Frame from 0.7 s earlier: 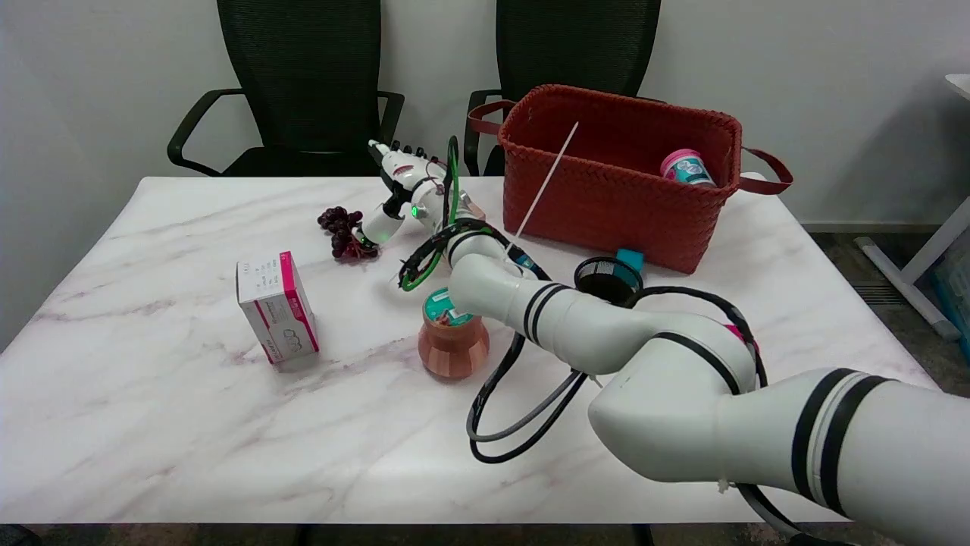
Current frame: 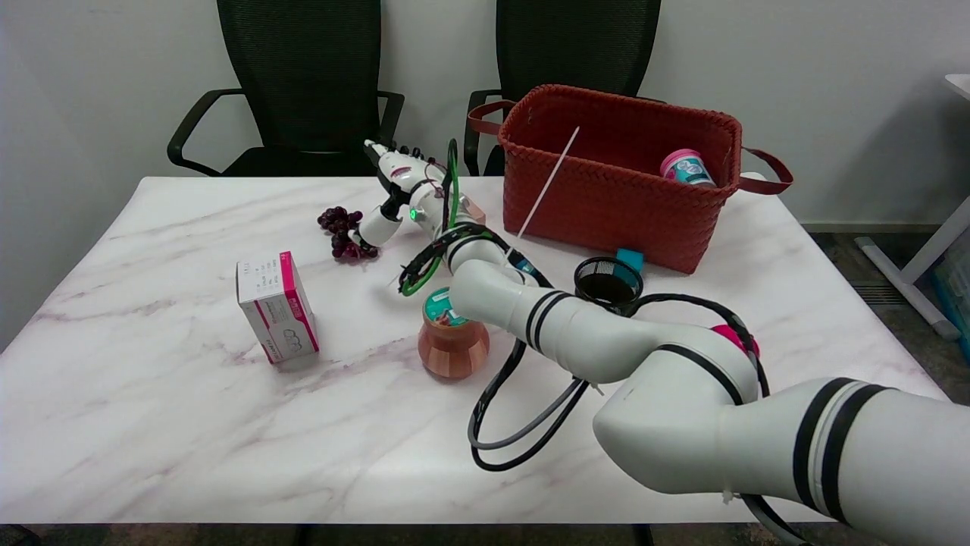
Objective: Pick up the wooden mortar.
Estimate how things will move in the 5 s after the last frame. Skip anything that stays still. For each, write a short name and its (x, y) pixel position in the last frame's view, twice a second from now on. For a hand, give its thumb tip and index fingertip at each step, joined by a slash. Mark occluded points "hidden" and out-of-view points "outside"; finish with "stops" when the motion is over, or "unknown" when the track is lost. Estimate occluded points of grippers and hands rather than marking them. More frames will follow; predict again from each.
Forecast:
white five-fingered robot hand: (353, 234)/(368, 143) (340, 224)/(368, 124) (327, 215)/(367, 105) (374, 211)/(415, 105) (426, 215)/(479, 115) (432, 262)/(515, 136) (433, 318)/(523, 166) (429, 355)/(512, 200) (425, 362)/(502, 221) (420, 360)/(492, 236) (416, 358)/(482, 250)

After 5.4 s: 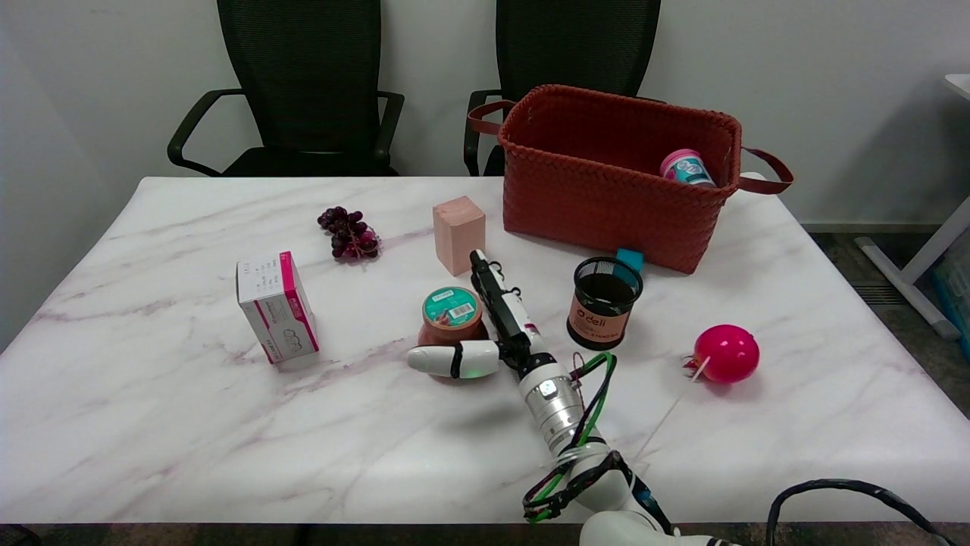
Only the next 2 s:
white five-fingered robot hand: (411, 356)/(476, 253) (406, 352)/(470, 253) (405, 344)/(459, 261) (408, 328)/(453, 268) (412, 311)/(447, 275)

